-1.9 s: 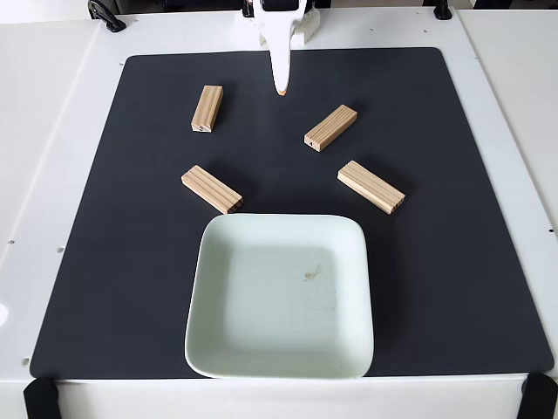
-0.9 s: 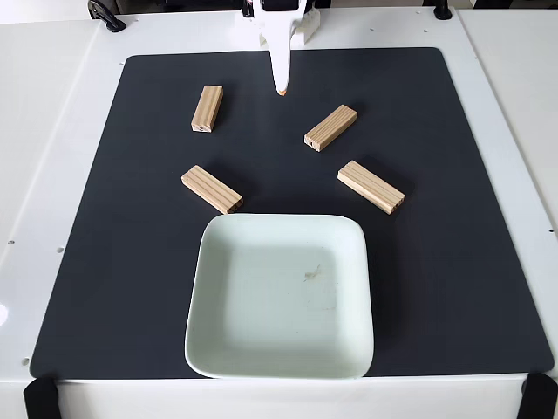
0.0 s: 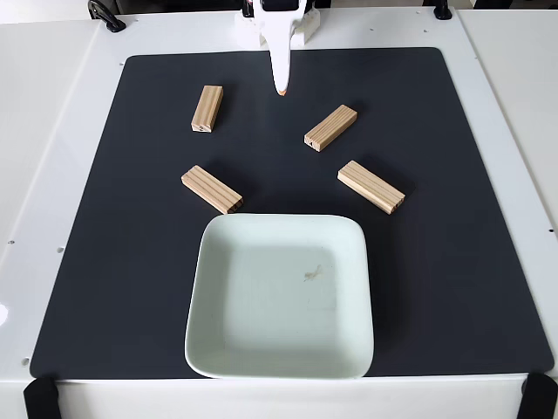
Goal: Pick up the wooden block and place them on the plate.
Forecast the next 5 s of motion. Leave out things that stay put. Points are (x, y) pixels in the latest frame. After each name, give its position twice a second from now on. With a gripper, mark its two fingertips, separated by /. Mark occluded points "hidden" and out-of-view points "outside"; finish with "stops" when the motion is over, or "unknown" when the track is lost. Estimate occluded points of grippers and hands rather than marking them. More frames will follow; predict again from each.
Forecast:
gripper: (282, 100)/(282, 100) (279, 90)/(279, 90) (279, 46)/(279, 45) (251, 67)/(250, 67) (235, 125)/(233, 126) (227, 150)/(225, 151) (209, 148)/(207, 149) (202, 154)/(166, 175) (226, 172)/(195, 198) (223, 181)/(192, 207) (222, 182)/(191, 208)

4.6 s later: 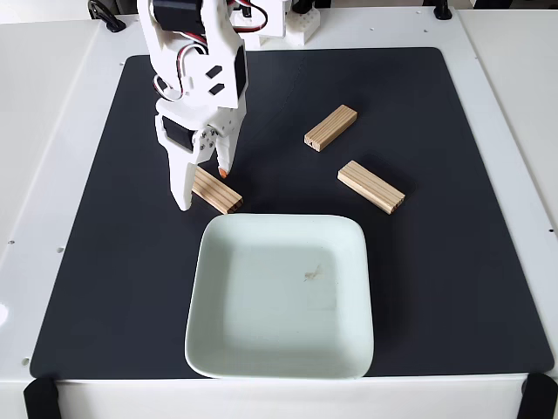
wooden block: (212, 189) (212, 189) (213, 188) (216, 184) (238, 133) (259, 132) (271, 269) (274, 295) (277, 318) stops
gripper: (222, 182)/(191, 208) (223, 182)/(192, 208) (225, 190)/(195, 216) (224, 189)/(215, 197) (252, 120)/(244, 126) (274, 137)/(272, 138) (279, 285)/(279, 290) (281, 308)/(281, 314) (284, 268)/(284, 304) (274, 140)/(274, 140) (241, 60)/(241, 60)

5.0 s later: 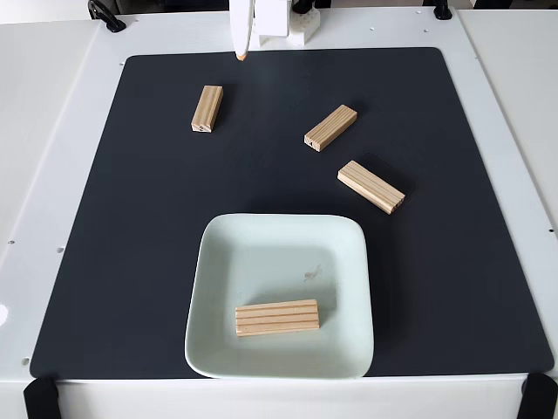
wooden block marked 2: (208, 108) (208, 108) (208, 108) (208, 108) (208, 108) (208, 109) (212, 110) (213, 111) (215, 111) (219, 111) (216, 72)
gripper: (241, 60)/(241, 60) (209, 26)/(209, 26) (197, 55)/(225, 56) (169, 81)/(208, 84) (181, 95)/(229, 100) (195, 99)/(243, 101) (206, 109)/(254, 111) (204, 113)/(249, 115) (209, 113)/(245, 114) (212, 113)/(223, 114) (213, 81)/(225, 84)

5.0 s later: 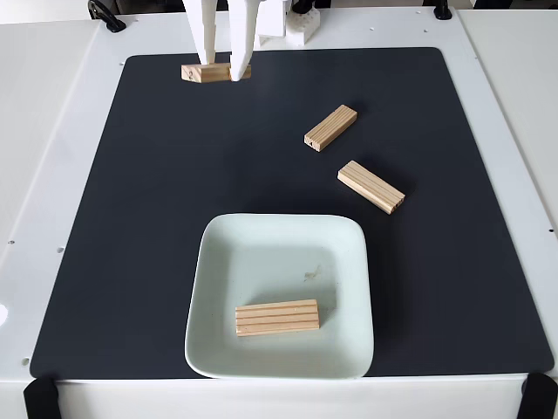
wooden block marked 2: (216, 72) (241, 166) (264, 244) (281, 282) (271, 298) (252, 308) (265, 336) stops
gripper: (213, 81)/(225, 84) (258, 133)/(260, 136) (261, 267)/(260, 274) (300, 285)/(300, 289) (276, 302)/(275, 308) (266, 305)/(263, 315) (266, 301)/(258, 326) (276, 159)/(276, 160) (278, 94)/(278, 94) (318, 101)/(318, 101) (343, 133)/(343, 133)

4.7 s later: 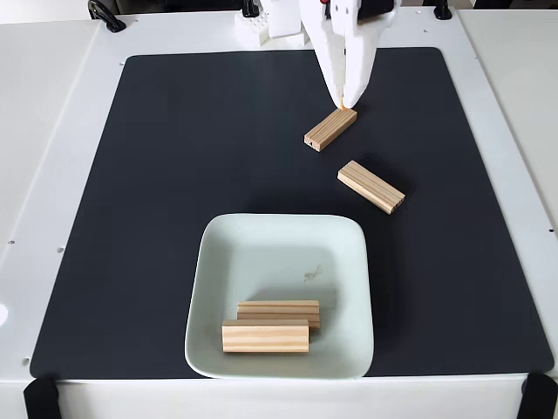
wooden block marked 3: (371, 187) (371, 187) (371, 187) (371, 187) (371, 187) (376, 185) (381, 183) (353, 179) (375, 79) (301, 57) (277, 180)
gripper: (343, 110)/(344, 110) (345, 143)/(345, 143) (348, 164)/(404, 145) (345, 186)/(404, 163) (346, 207)/(395, 188) (366, 203)/(410, 183) (364, 200)/(386, 190) (350, 191)/(363, 188) (369, 87)/(387, 85) (282, 42)/(288, 30) (253, 202)/(254, 205)

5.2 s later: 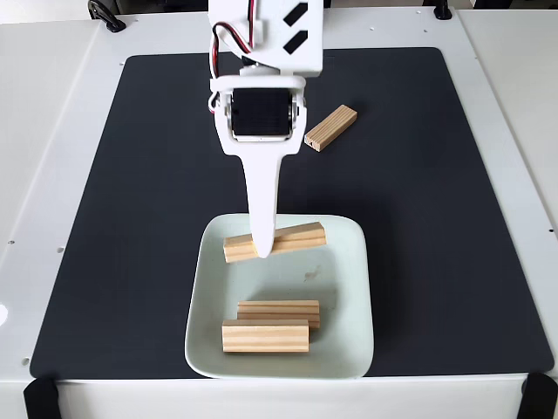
wooden block marked 3: (275, 242) (289, 257) (293, 266) (282, 269) (276, 273) stops
gripper: (265, 241)/(265, 246) (299, 266)/(298, 273) (282, 267)/(280, 274) (277, 262)/(272, 279) (277, 231)/(270, 252) (329, 102)/(329, 102) (312, 68)/(314, 68) (295, 80)/(330, 94) (306, 109)/(341, 121) (322, 111)/(358, 121) (317, 112)/(351, 124)

